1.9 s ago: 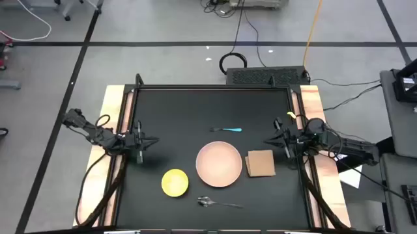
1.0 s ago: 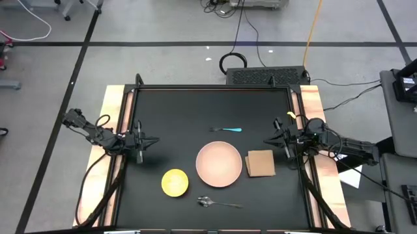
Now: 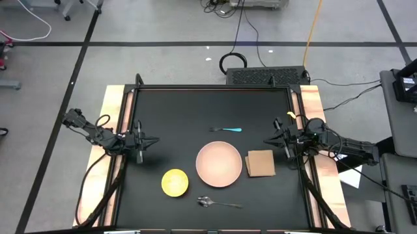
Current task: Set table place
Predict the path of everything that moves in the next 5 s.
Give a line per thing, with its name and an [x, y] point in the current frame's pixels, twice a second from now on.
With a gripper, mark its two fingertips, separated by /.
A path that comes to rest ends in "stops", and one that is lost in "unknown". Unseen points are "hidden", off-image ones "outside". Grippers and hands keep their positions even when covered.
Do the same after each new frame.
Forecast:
left gripper: [160, 138]/[160, 140] [160, 138]/[160, 140] [160, 138]/[160, 140] [160, 138]/[160, 140] [160, 138]/[160, 140] [159, 137]/[159, 139] [158, 136]/[158, 137] [157, 136]/[157, 138] [158, 140]/[158, 141] [159, 145]/[159, 146] [161, 151]/[160, 153]

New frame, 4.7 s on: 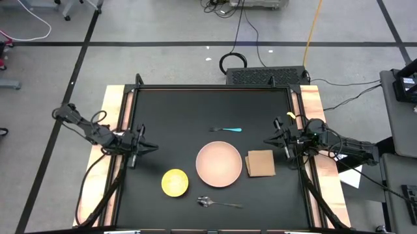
left gripper: [159, 146]/[158, 148] [162, 154]/[162, 156] [165, 161]/[165, 164] [175, 161]/[171, 167] [177, 161]/[171, 170] [176, 162]/[170, 173] [175, 164]/[169, 175] [173, 165]/[168, 177] [172, 167]/[167, 178] [171, 168]/[167, 179] [170, 170]/[167, 178]

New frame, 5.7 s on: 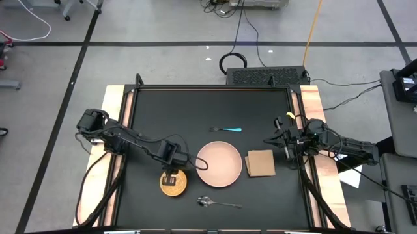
yellow bowl: [173, 182] [179, 174] [184, 167] [192, 161] [203, 160] [212, 159] [214, 159] [216, 159] stops
left gripper: [168, 173]/[167, 175] [174, 165]/[173, 167] [180, 157]/[179, 159] [188, 152]/[188, 154] [200, 150]/[199, 152] [209, 149]/[208, 151] [212, 149]/[211, 151] [214, 150]/[213, 151] [212, 150]/[212, 152] [212, 150]/[211, 152] [215, 149]/[214, 153]

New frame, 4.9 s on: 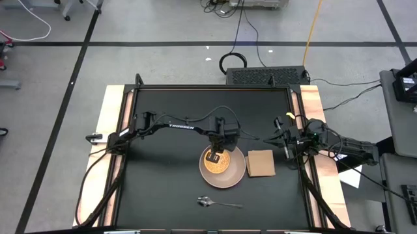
left gripper: [214, 150]/[214, 153] [217, 144]/[214, 155] [215, 141]/[212, 152] [213, 137]/[210, 149] [211, 134]/[207, 147] [205, 132]/[201, 144] [192, 134]/[190, 142] [174, 128]/[174, 130] [153, 96]/[153, 97] [146, 100]/[146, 101] [151, 120]/[151, 121]

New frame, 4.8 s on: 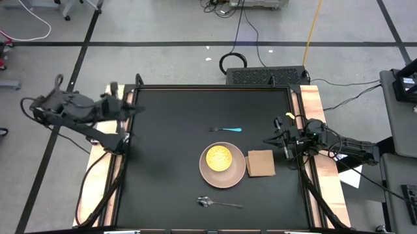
left gripper: [145, 109]/[145, 110] [161, 136]/[161, 138] [167, 140]/[167, 141] [167, 139]/[167, 140] [167, 138]/[167, 139] [167, 134]/[167, 135] [167, 131]/[167, 132] stops
right gripper: [263, 140]/[263, 142] [263, 140]/[263, 142] [263, 140]/[263, 142] [264, 137]/[264, 138] [266, 134]/[266, 135] [265, 130]/[265, 132] [260, 119]/[259, 120] [245, 112]/[244, 113] [233, 113]/[233, 115] [227, 116]/[228, 119] [223, 119]/[224, 123]

